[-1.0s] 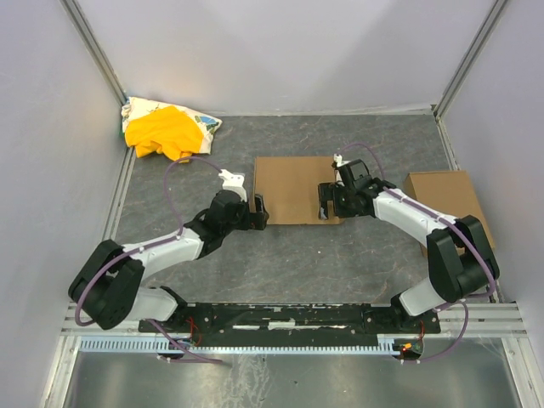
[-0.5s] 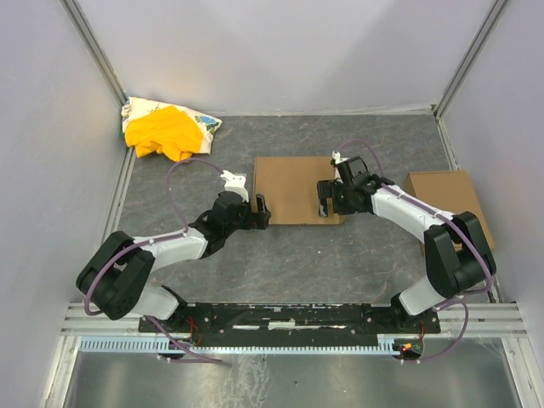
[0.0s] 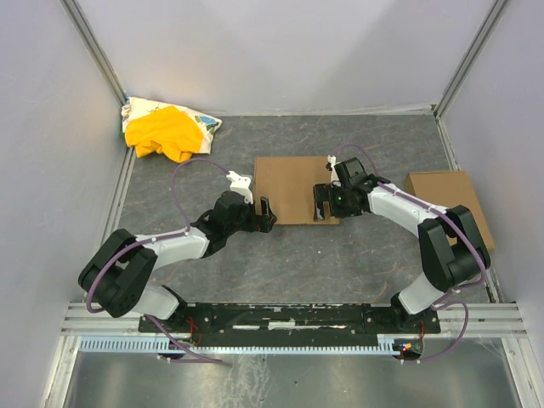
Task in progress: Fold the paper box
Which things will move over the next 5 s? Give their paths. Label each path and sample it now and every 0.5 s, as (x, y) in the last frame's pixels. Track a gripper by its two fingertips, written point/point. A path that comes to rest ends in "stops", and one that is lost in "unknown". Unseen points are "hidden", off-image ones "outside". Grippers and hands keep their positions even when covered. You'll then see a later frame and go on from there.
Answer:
robot's left gripper: (253, 214)/(276, 218) (255, 215)/(278, 219) (255, 213)/(278, 216) (256, 216)/(278, 219) (255, 218)/(278, 221) (255, 218)/(278, 221) (261, 224)/(280, 227) (260, 223)/(279, 227) (257, 224)/(276, 227) (250, 225)/(270, 228) (244, 217)/(263, 220)
robot's right gripper: (314, 218)/(340, 216) (314, 220)/(339, 219) (316, 220)/(340, 220) (316, 222)/(340, 221) (319, 221)/(344, 220) (319, 223)/(344, 222) (320, 223)/(345, 222) (320, 223)/(345, 222) (323, 225)/(348, 223) (330, 220)/(356, 219) (327, 220)/(353, 218)

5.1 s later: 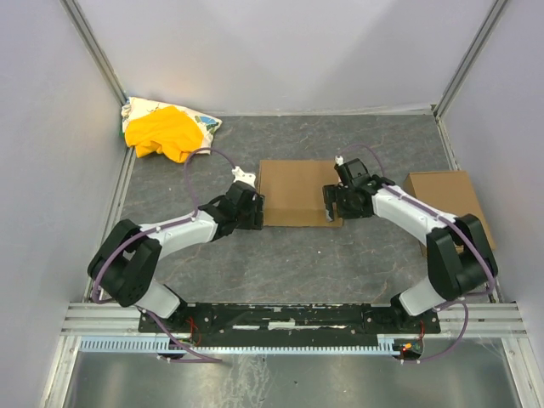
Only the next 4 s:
brown cardboard box: (301, 193) (301, 193) (301, 193) (301, 194) (302, 198) (304, 201) (303, 204) (295, 207) (290, 209)
robot's left gripper: (243, 218)/(262, 220) (265, 216)/(265, 216) (271, 225)/(271, 225) (267, 231)/(267, 231) (275, 220)/(275, 220) (299, 236)/(299, 236) (292, 236)/(292, 236) (276, 232)/(291, 237) (254, 211)/(282, 221)
robot's right gripper: (328, 218)/(353, 216) (312, 158)/(317, 158) (298, 143)/(303, 143) (297, 158)/(302, 158) (298, 169)/(303, 168) (290, 176)/(294, 175) (290, 176)/(294, 175) (288, 174)/(312, 170) (325, 176)/(354, 173)

